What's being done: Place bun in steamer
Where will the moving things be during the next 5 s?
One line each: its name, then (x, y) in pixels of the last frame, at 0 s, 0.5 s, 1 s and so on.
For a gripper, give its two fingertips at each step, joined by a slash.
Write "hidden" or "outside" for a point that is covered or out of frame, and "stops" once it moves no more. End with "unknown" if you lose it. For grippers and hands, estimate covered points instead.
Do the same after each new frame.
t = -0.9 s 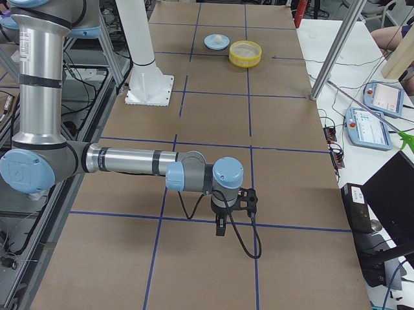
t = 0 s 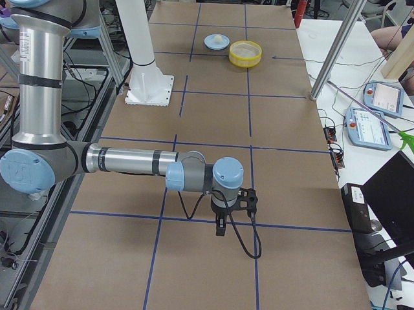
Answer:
white bun: (217, 39) (217, 39) (217, 39) (217, 39) (217, 39) (217, 39) (217, 39) (220, 38) (223, 35) (237, 35) (242, 42)
right gripper: outside outside (228, 11)/(229, 6) (225, 22)/(225, 17) (219, 37)/(219, 32) (218, 39)/(218, 34) (217, 41)/(218, 37) (219, 40)/(220, 36) (223, 38)/(223, 34) (236, 38)/(237, 34) (242, 44)/(243, 40)

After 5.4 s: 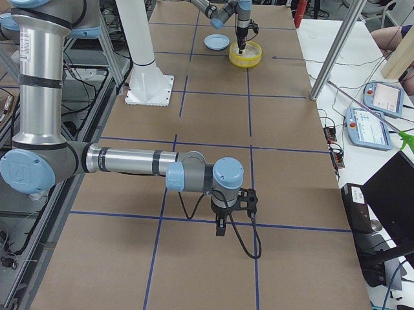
right gripper: (240, 54)/(241, 49) (241, 54)/(242, 49) (243, 54)/(244, 49) (245, 51)/(246, 46) (248, 49)/(248, 43) (249, 26)/(249, 21) outside outside outside outside outside

